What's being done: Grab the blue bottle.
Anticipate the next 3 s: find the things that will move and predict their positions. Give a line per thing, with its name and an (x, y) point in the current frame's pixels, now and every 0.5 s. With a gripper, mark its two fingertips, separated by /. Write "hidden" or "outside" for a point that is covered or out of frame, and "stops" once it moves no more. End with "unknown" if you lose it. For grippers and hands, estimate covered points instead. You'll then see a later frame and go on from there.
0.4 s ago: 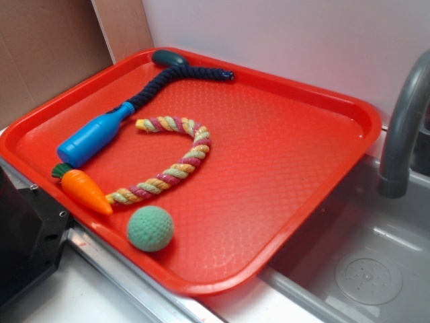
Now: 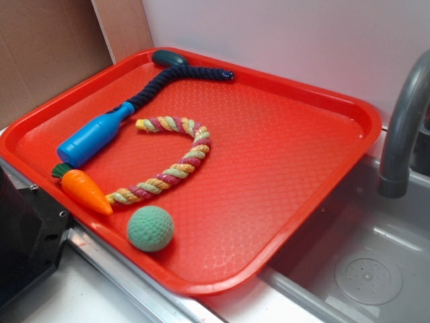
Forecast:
blue plastic bottle: (93, 137) (93, 137) (93, 137) (95, 138) (92, 121) (82, 75) (71, 28)
black robot gripper: outside outside (62, 113)/(98, 131) (71, 125)/(105, 141) (76, 117)/(107, 132) (63, 69)/(95, 83) (51, 20)/(83, 34)

